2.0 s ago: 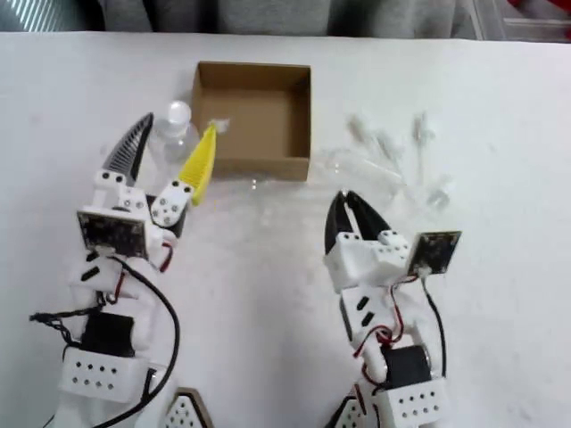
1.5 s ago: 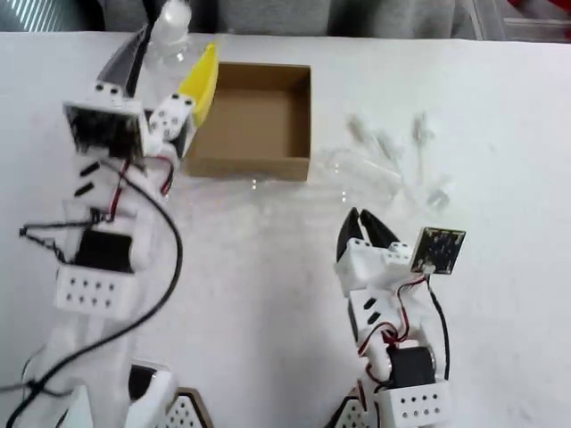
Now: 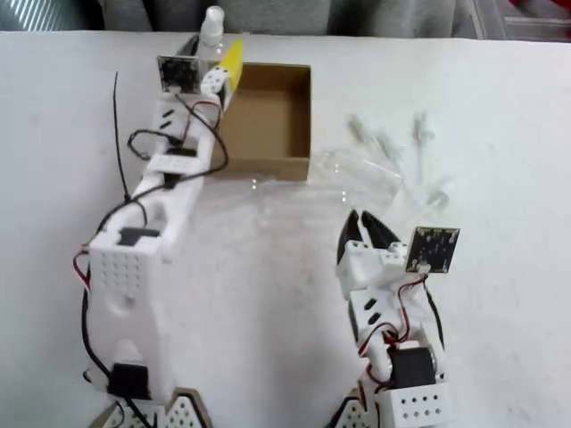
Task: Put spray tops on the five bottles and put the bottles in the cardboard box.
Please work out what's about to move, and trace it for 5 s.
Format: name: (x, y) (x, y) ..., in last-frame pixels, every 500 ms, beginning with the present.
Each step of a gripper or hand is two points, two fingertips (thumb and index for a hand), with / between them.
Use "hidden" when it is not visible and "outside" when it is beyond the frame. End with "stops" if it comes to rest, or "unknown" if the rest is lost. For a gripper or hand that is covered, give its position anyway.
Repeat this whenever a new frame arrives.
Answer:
clear bottle with spray top: (211, 53) (215, 57) (219, 61) (213, 61) (214, 57) (213, 55) (211, 55) (207, 55) stops
left gripper: (197, 35)/(240, 37) (202, 39)/(243, 41) (206, 43)/(245, 45) (199, 43)/(238, 45) (199, 41)/(239, 43) (199, 40)/(238, 42) (196, 41)/(236, 43) (193, 42)/(233, 44) stops
human hand: outside outside (122, 426)/(137, 416) (122, 426)/(139, 414) (118, 425)/(139, 410) (114, 426)/(134, 412) (107, 426)/(124, 419) (87, 426)/(105, 418) (93, 426)/(110, 419) (105, 426)/(121, 421) (117, 426)/(132, 423)

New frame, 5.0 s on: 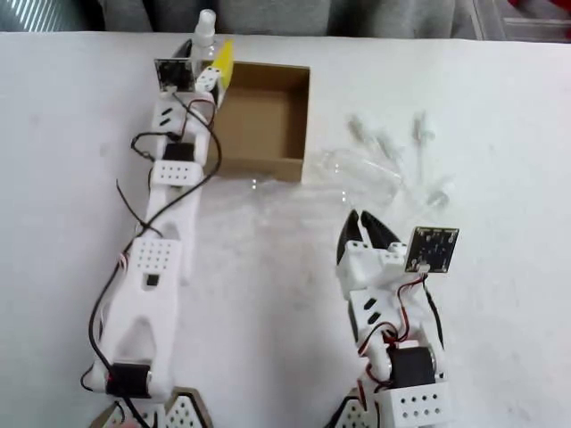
clear bottle with spray top: (205, 56) (208, 65) (210, 70) stops
left gripper: (191, 38)/(230, 39) (191, 46)/(242, 50) (190, 51)/(248, 56) (186, 51)/(247, 54) (182, 52)/(245, 52) (161, 56)/(237, 60) (116, 51)/(208, 53) (83, 85)/(181, 89) (96, 162)/(189, 171) (120, 230)/(200, 240) (130, 234)/(183, 245)

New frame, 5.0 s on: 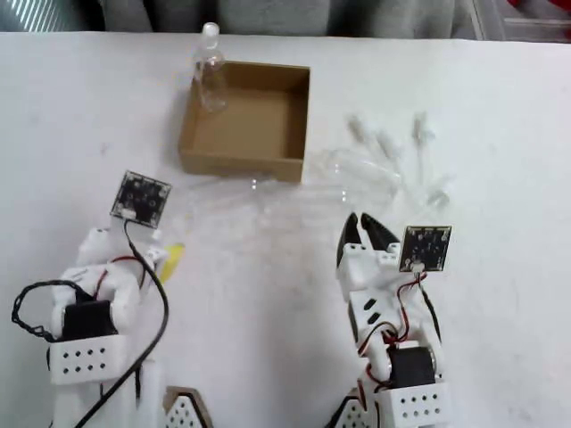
left gripper: (130, 234)/(183, 245) (118, 212)/(154, 218) (116, 204)/(152, 208) (98, 223)/(132, 224) (86, 270)/(117, 265) (97, 295)/(127, 287) (99, 300)/(130, 291) stops
right gripper: (353, 212)/(363, 213) (353, 212)/(363, 213) (353, 212)/(363, 213) (350, 226)/(361, 225) (362, 242)/(374, 240) (402, 231)/(415, 233) (427, 209)/(441, 212) (448, 183)/(463, 188) (449, 183)/(465, 188) (440, 185)/(456, 190) (426, 189)/(441, 193)

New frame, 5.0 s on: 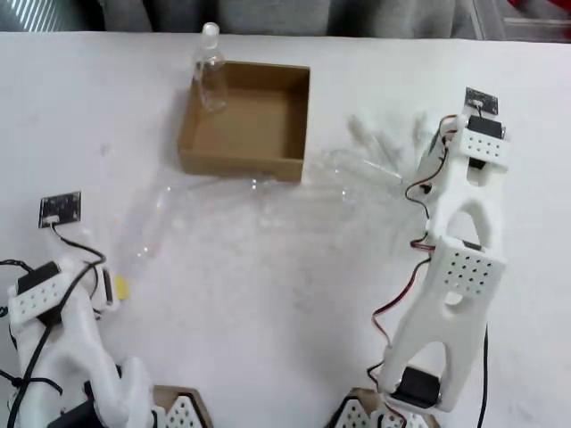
white spray top: (429, 206) hidden hidden hidden hidden hidden (234, 280) stops
left gripper: (99, 300)/(128, 290) (99, 300)/(128, 290) (99, 300)/(128, 289) (99, 300)/(128, 289) (99, 300)/(128, 289) (99, 300)/(128, 289) (99, 300)/(128, 289) (108, 280)/(142, 271) (117, 259)/(156, 253) (127, 239)/(170, 235) (197, 254)/(246, 257)
right gripper: (426, 189)/(441, 193) (448, 180)/(459, 185) (459, 172)/(469, 177) (407, 196)/(418, 197) (325, 254)/(335, 249) (262, 284)/(272, 276) (227, 270)/(239, 262) (274, 270)/(288, 265) (322, 270)/(338, 268) (369, 269)/(387, 271) (369, 271)/(387, 273)

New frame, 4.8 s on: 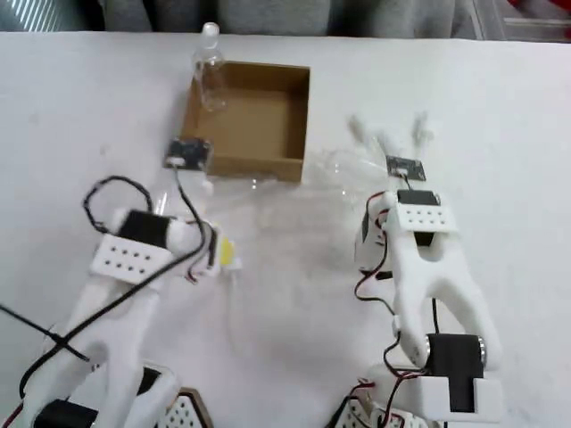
left gripper: (187, 251)/(233, 253) (212, 259)/(267, 263) (212, 259)/(266, 261) (221, 266)/(264, 270) (229, 265)/(256, 268) (195, 263)/(214, 264) (134, 266)/(152, 262) (73, 268)/(90, 260) (55, 273)/(71, 265) stops
right gripper: (369, 271)/(387, 273) (369, 271)/(387, 273) (369, 271)/(387, 273) (369, 271)/(387, 273) (369, 271)/(387, 273) (361, 269)/(379, 270) (348, 265)/(366, 264) (335, 262)/(353, 259) (265, 259)/(283, 250) (217, 275)/(215, 251) (170, 263)/(187, 239)

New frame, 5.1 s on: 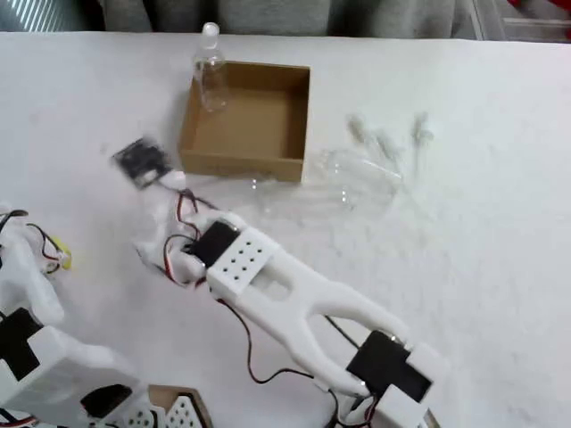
clear open bottle: (154, 226) (154, 226) (154, 226) (154, 226) hidden hidden hidden hidden (328, 282) (344, 270) (359, 252)
right gripper: (161, 260)/(182, 237) (137, 243)/(177, 227) (140, 246)/(181, 233) (143, 242)/(183, 230) (135, 242)/(175, 228) (147, 250)/(171, 223) (194, 272)/(211, 245) (254, 287)/(262, 257) (318, 301)/(316, 267) (335, 289)/(330, 255) (344, 266)/(342, 233)

